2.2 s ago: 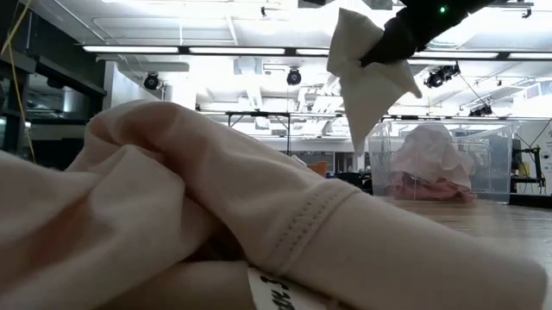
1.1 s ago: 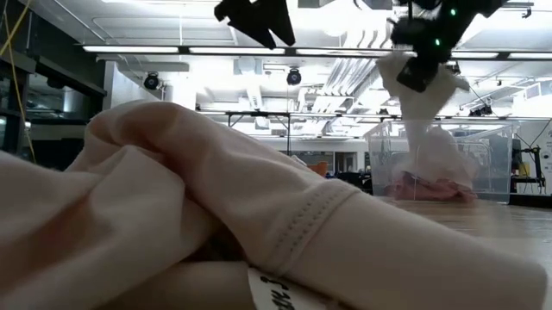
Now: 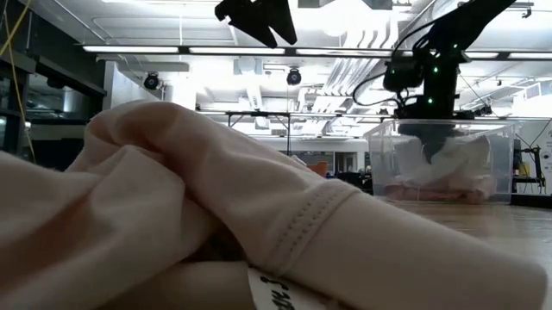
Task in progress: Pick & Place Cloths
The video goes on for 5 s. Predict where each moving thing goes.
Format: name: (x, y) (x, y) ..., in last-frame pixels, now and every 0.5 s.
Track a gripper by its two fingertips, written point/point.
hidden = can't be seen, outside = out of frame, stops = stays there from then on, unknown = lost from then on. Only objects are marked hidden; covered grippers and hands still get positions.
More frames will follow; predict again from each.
pink cloth with tag: (220, 220) (220, 220) (220, 220) (220, 220) (220, 220) (220, 220) (218, 224) (223, 226) (243, 201) (282, 128) (315, 77)
robot's left gripper: (275, 46)/(293, 42) (274, 47)/(292, 43) (266, 53)/(284, 50) (231, 60)/(243, 52) (200, 90)/(185, 76) (228, 122)/(208, 102) (227, 180)/(164, 159) (227, 241)/(163, 233) (168, 233)/(167, 233) (290, 71)/(290, 71) (309, 42)/(309, 42)
robot's right gripper: (433, 162)/(436, 161) (422, 154)/(431, 151) (421, 118)/(434, 117) (428, 79)/(438, 83) (438, 52)/(442, 60) (445, 36)/(443, 47) (446, 45)/(443, 57) (445, 48)/(442, 59) (448, 47)/(443, 58) (427, 23)/(419, 37) (395, 14)/(387, 24)

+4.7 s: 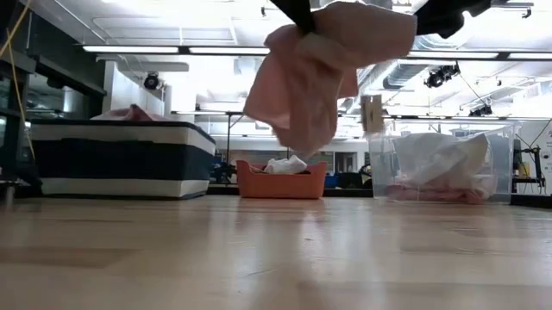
pink cloth with tag: (321, 71) (310, 82) (314, 87) (328, 85) (336, 87) (352, 74) (379, 55) (409, 64) (432, 89) (439, 117) (432, 140)
robot's left gripper: (308, 30)/(308, 30) (307, 50)/(307, 50) (308, 50)/(308, 50) (330, 43)/(330, 43) (328, 42)/(330, 45) outside/(316, 13) (258, 20)/(269, 37) (238, 56)/(250, 75) (273, 120)/(285, 137) (320, 116)/(335, 122) (293, 99)/(307, 99)
robot's right gripper: (414, 23)/(405, 35) (383, 14)/(375, 23) (357, 39)/(352, 38) (332, 63)/(333, 56) (338, 65)/(338, 64) (356, 58)/(356, 58) (383, 32)/(383, 32) (412, 48)/(413, 47) (437, 78)/(438, 77) (441, 104)/(442, 104) (425, 150)/(426, 149)

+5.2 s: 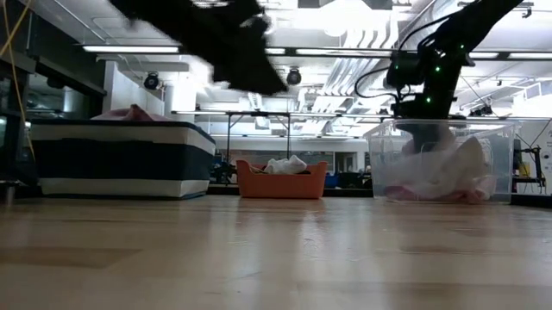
robot's left gripper: (279, 91)/(293, 87) (253, 68)/(265, 61) (235, 71)/(247, 63) (231, 70)/(243, 62) (218, 47)/(227, 36) (189, 64)/(195, 51) (179, 75)/(185, 61) (175, 78)/(184, 67) (172, 82)/(182, 72) (161, 85)/(168, 72) (156, 82)/(160, 71)
robot's right gripper: (422, 160)/(423, 160) (415, 166)/(417, 166) (407, 141)/(418, 144) (411, 120)/(423, 124) (416, 71)/(420, 79) (455, 20)/(444, 38) (445, 34)/(432, 53) (442, 45)/(429, 62) (436, 64)/(426, 80) (436, 66)/(426, 82) (436, 77)/(427, 92)

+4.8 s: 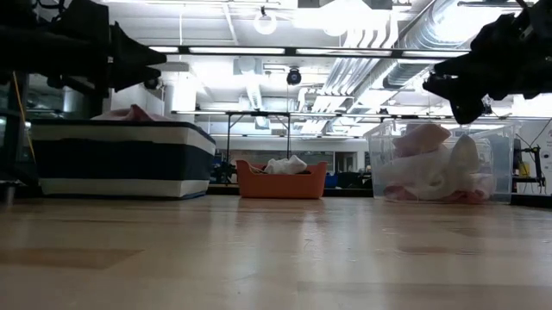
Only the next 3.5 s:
robot's left gripper: (160, 76)/(165, 63) (148, 85)/(149, 73) (145, 84)/(136, 74) (141, 75)/(126, 64) (142, 81)/(130, 72) (140, 86)/(127, 75) stops

